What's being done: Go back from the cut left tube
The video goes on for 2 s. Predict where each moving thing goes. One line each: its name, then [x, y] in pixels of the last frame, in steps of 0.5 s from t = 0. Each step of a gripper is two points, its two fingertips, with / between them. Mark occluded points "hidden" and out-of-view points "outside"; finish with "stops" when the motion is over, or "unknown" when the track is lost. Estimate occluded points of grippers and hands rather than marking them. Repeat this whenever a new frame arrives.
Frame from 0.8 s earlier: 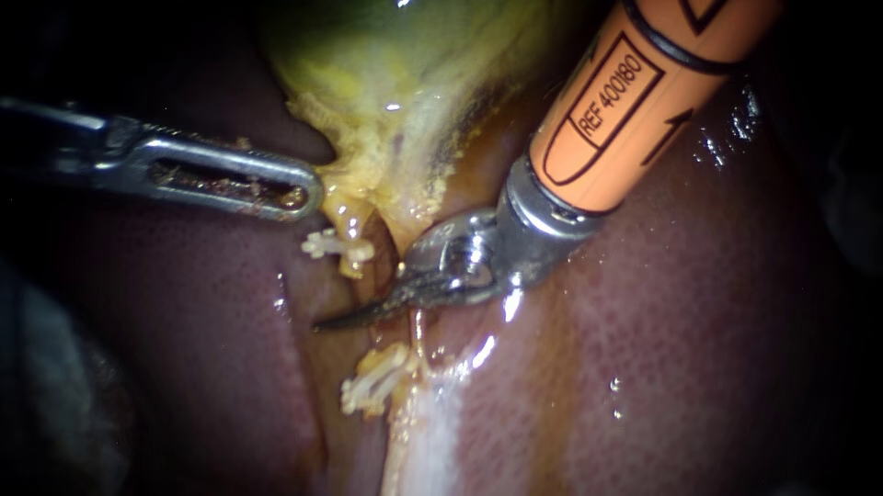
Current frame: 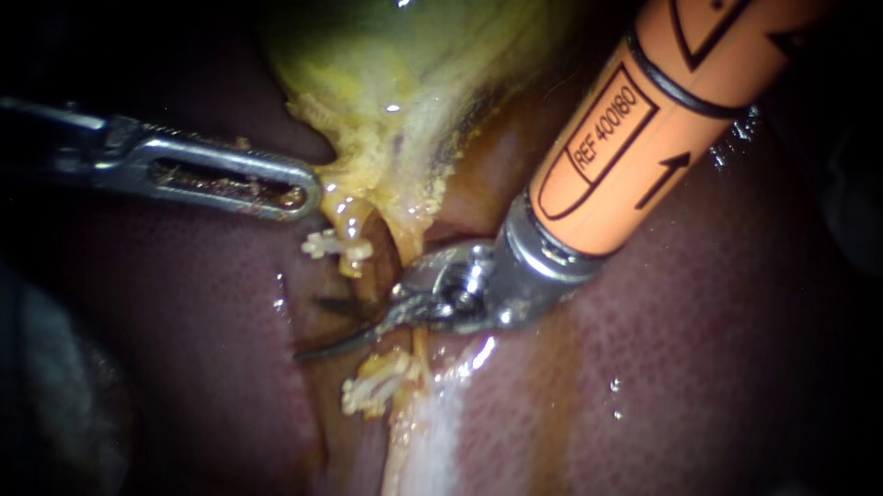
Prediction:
right gripper: [315, 299]/[297, 358] [408, 281]/[401, 352] [501, 263]/[506, 346] [555, 246]/[556, 333] [581, 237]/[578, 325]

